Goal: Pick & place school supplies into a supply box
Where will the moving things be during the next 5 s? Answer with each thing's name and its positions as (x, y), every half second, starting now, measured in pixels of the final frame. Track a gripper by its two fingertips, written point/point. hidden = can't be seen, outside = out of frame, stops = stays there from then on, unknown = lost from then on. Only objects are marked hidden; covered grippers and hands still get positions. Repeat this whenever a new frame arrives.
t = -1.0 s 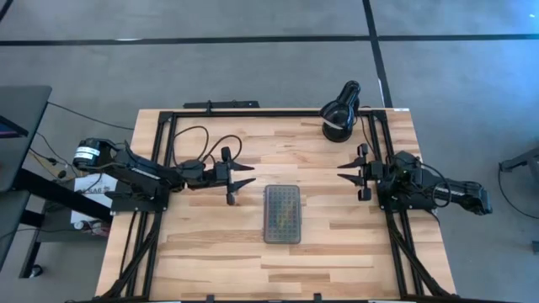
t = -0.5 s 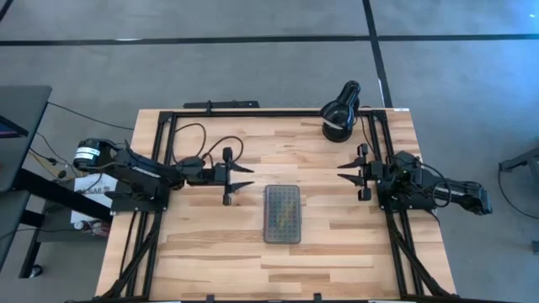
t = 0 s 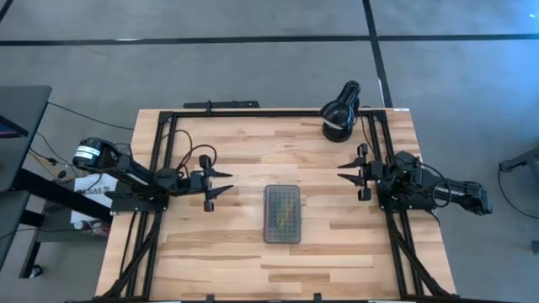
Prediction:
robot's left gripper: (233, 176)/(234, 185) (225, 173)/(226, 182) (209, 172)/(209, 182) (209, 174)/(209, 183) (210, 176)/(210, 185) (210, 176)/(210, 186) (210, 176)/(210, 186) (210, 176)/(210, 185) (212, 179)/(211, 188) stops

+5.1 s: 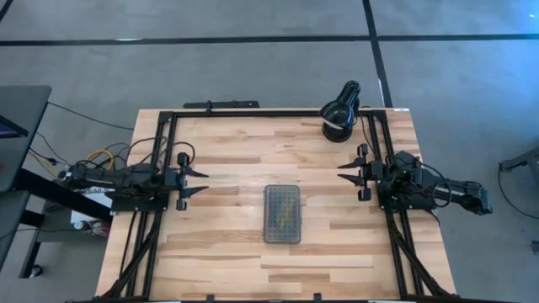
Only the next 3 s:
robot's left gripper: (210, 178)/(210, 187) (207, 191)/(204, 200) stops

